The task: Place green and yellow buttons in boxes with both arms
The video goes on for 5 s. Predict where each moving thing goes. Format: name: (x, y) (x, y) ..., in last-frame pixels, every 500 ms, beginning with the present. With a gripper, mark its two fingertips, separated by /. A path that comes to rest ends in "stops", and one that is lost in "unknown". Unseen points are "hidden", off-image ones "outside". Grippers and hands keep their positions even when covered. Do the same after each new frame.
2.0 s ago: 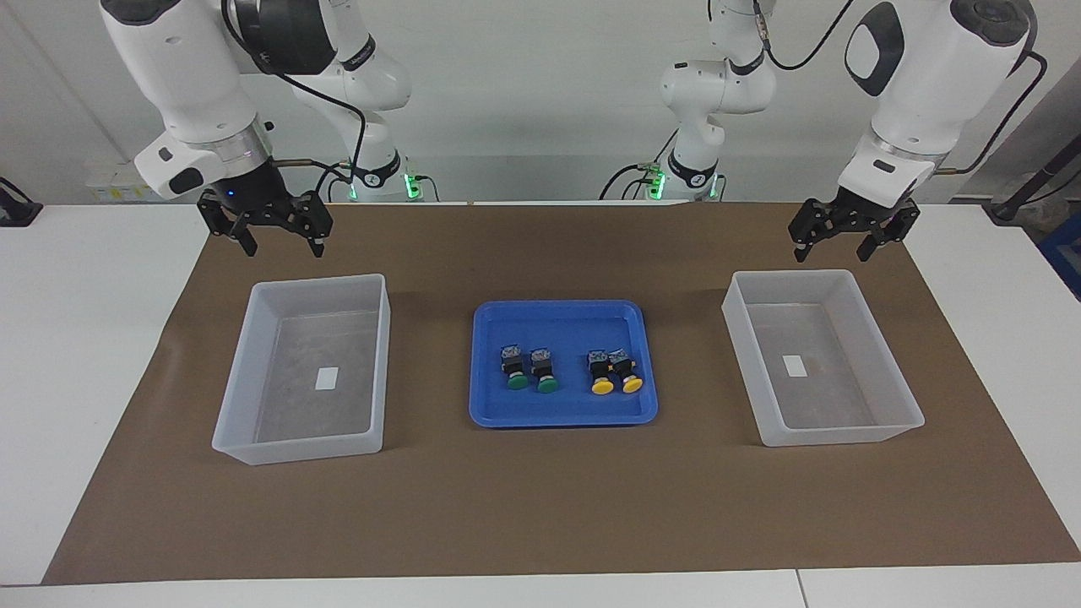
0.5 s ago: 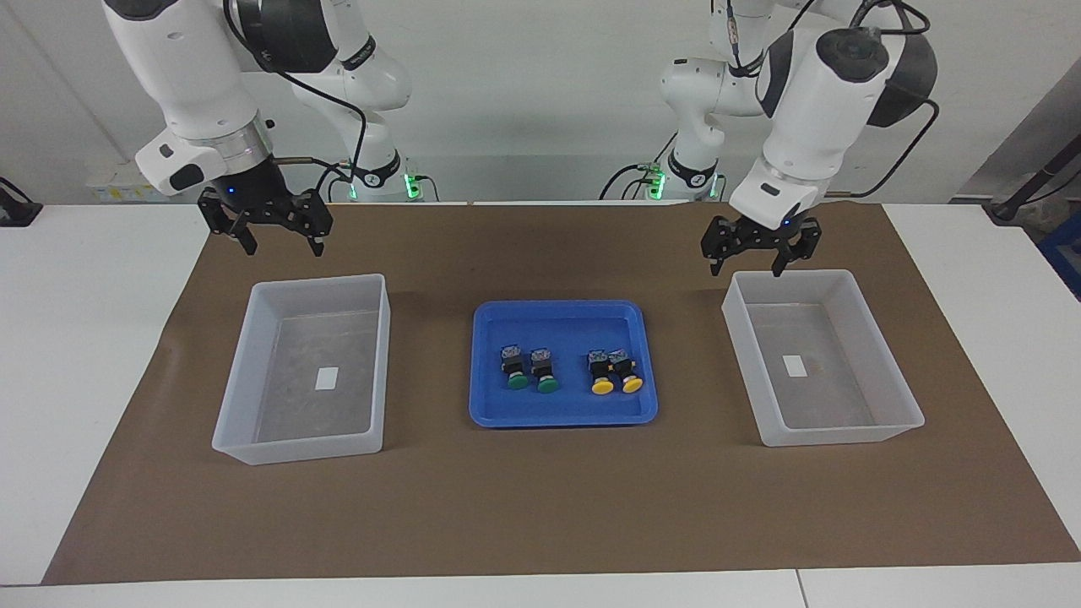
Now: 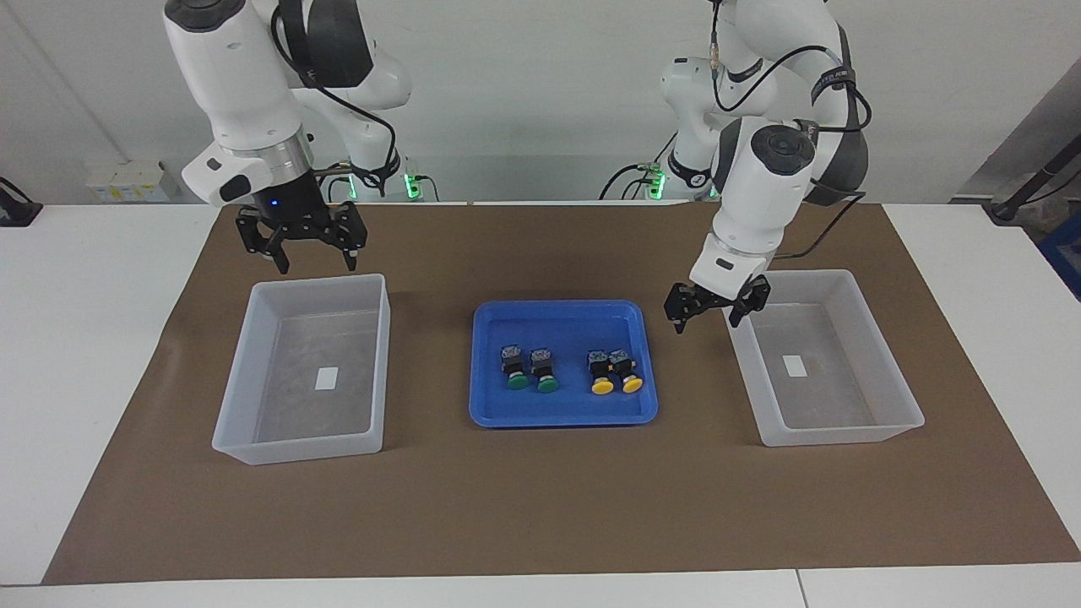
green button: (513, 368) (513, 368) (513, 368) (513, 368) (513, 368) (513, 368) (513, 368) (513, 368) (502, 367) (425, 353) (332, 351)
yellow button: (625, 372) (625, 372) (625, 372) (625, 372) (625, 372) (621, 370) (620, 372) (625, 377) (693, 384) (772, 389) (812, 387)
robot's left gripper: (681, 330)/(731, 324) (631, 359)/(675, 347) (616, 373)/(656, 357) (609, 373)/(642, 358) (605, 375)/(631, 363) (608, 376)/(625, 368) (607, 376)/(625, 368) (607, 380)/(625, 372) (657, 385)/(677, 377) (765, 386)/(788, 380) (800, 383)/(822, 379)
robot's right gripper: (286, 268)/(348, 266) (371, 301)/(429, 296) (426, 342)/(480, 335) (457, 360)/(507, 352) (472, 359)/(515, 352) (496, 365)/(533, 357) (494, 366)/(527, 359) (491, 365)/(523, 359) (498, 363)/(516, 361) (420, 342)/(441, 343) (323, 337)/(345, 338)

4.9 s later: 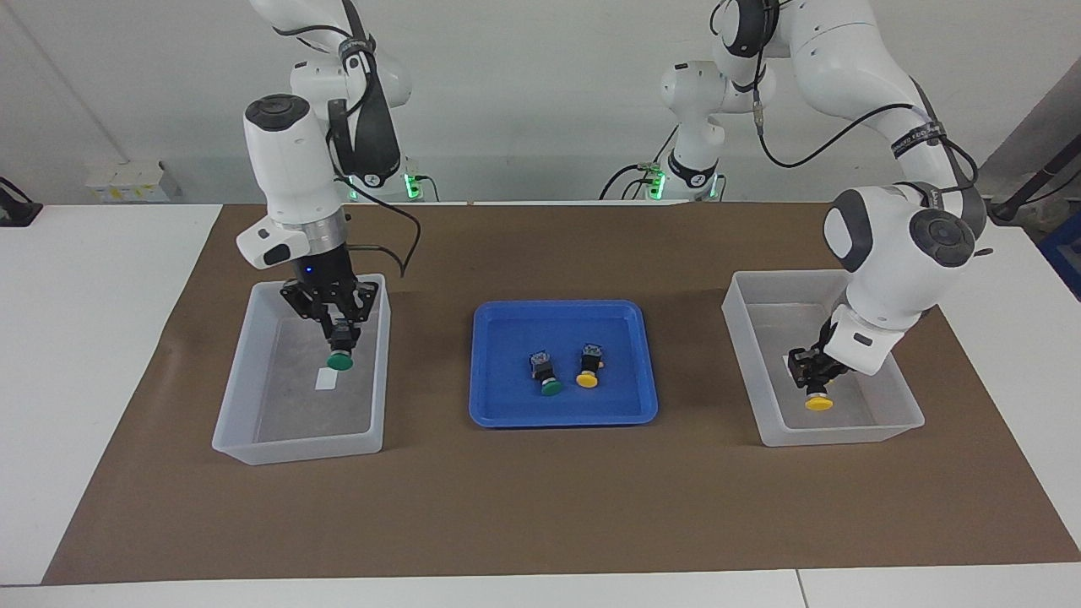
green button: (340, 348) (309, 369) (294, 400) (302, 420) stops
yellow button: (816, 388) (797, 382) (781, 375) stops
robot's left gripper: (801, 383)/(824, 380) (782, 376)/(803, 372) (771, 374)/(791, 371) (777, 373)/(819, 367) (778, 367)/(827, 364) (679, 365)/(724, 360) (624, 368)/(664, 366) (586, 367)/(624, 368) (574, 363)/(608, 366) (581, 365)/(602, 367) (593, 373)/(613, 374)
robot's right gripper: (333, 335)/(356, 336) (294, 360)/(315, 362) (286, 390)/(307, 391) (293, 409)/(313, 409) (279, 411)/(317, 412) (267, 364)/(324, 364) (342, 348)/(399, 342) (436, 351)/(488, 339) (470, 369)/(519, 355) (474, 367)/(523, 353) (501, 366)/(548, 351)

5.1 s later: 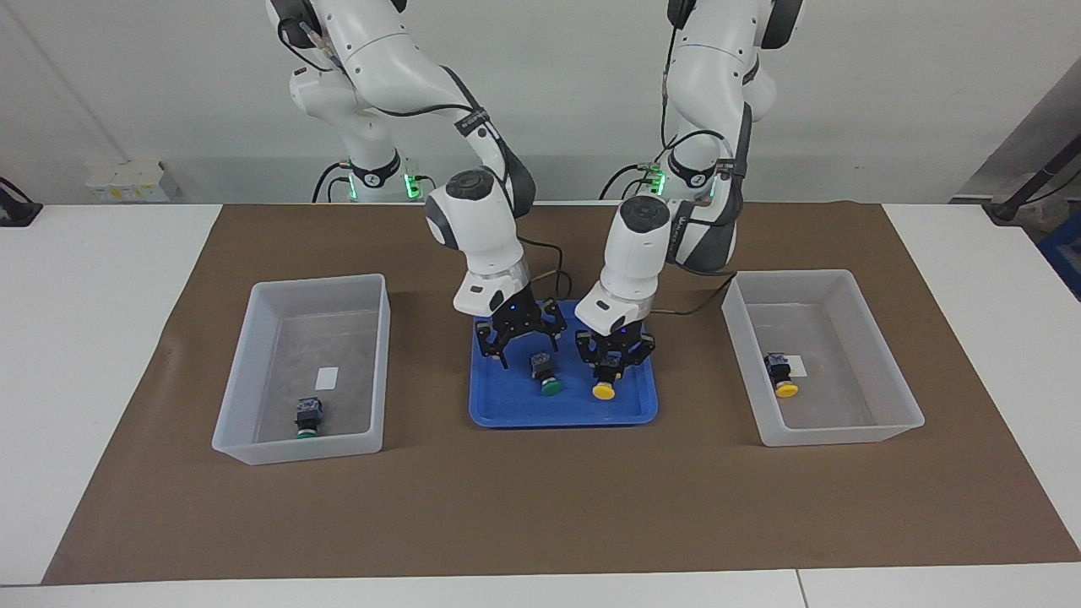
green button: (546, 373) (546, 373) (537, 380) (456, 375) (378, 359) (336, 367) (341, 390) (346, 415) stops
yellow button: (605, 378) (661, 393) (773, 393) (823, 385) (837, 376) (834, 369) (821, 373) stops
robot's left gripper: (597, 376)/(617, 377) (651, 391)/(674, 389) (756, 388)/(779, 384) (814, 378)/(837, 376) (832, 368)/(853, 367) (823, 363)/(844, 362) (817, 362)/(861, 359) (822, 345)/(873, 345) (800, 295)/(855, 298) (786, 250)/(843, 256) (776, 241)/(834, 247)
robot's right gripper: (506, 366)/(552, 351) (512, 376)/(555, 359) (523, 379)/(541, 372) (444, 374)/(467, 370) (369, 344)/(394, 344) (319, 352)/(343, 354) (334, 384)/(357, 385) (335, 408)/(357, 409) (329, 415)/(351, 415) (326, 425)/(350, 424) (295, 401)/(349, 401)

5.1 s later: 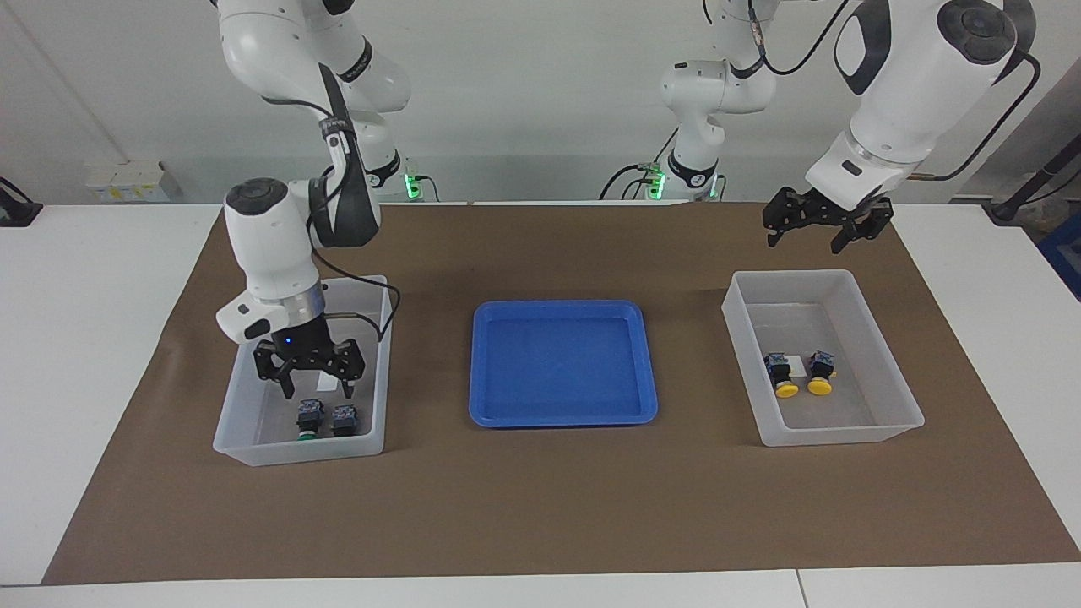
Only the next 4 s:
robot's left gripper: (775, 241)/(834, 247) (778, 241)/(836, 247) (795, 242)/(853, 245) (798, 243)/(857, 247) stops
robot's right gripper: (291, 394)/(346, 394) (268, 321)/(327, 324) (254, 296)/(316, 301) (252, 277)/(315, 282) (255, 272)/(317, 277) (253, 262)/(316, 267) (267, 257)/(330, 261) (268, 254)/(329, 258) (264, 249)/(325, 253)

